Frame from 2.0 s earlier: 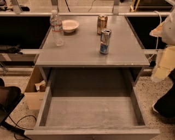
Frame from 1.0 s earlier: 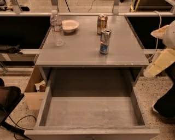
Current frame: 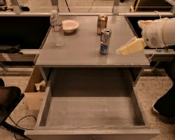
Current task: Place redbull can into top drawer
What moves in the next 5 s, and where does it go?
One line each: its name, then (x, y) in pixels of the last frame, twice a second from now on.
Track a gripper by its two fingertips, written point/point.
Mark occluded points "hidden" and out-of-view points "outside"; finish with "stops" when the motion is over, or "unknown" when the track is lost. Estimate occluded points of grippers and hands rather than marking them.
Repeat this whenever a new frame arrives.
blue and silver Red Bull can: (105, 41) (105, 41) (105, 41) (105, 41) (105, 41) (107, 40) (107, 39) (106, 39) (106, 37) (105, 46) (103, 59)
robot gripper: (117, 52)/(138, 22) (107, 48)/(131, 23) (98, 48)/(124, 29) (98, 47)/(121, 30) (100, 42)/(116, 30) (101, 37)/(112, 30) (102, 36)/(112, 30) (100, 37)/(111, 30) (100, 35)/(111, 28) (98, 45)/(110, 36) (96, 58)/(108, 49)

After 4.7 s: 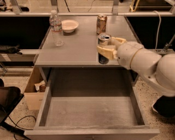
blue and silver Red Bull can: (104, 48) (102, 64) (100, 79) (102, 83) (99, 84) (90, 89) (83, 93) (79, 96) (78, 96) (79, 97) (80, 96)
robot gripper: (98, 48)/(110, 38) (95, 63)/(107, 54) (93, 79)/(105, 70) (96, 83)/(107, 74) (93, 84)/(104, 75) (84, 90)/(93, 80) (77, 94)/(85, 84) (74, 98)/(81, 87) (74, 99)/(81, 88) (74, 100)/(81, 87) (72, 102)/(83, 82)

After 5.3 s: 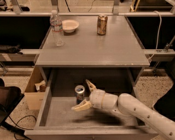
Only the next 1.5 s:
robot gripper: (72, 109)/(86, 80) (74, 109)/(87, 79) (78, 109)/(90, 78) (86, 112)/(94, 75)

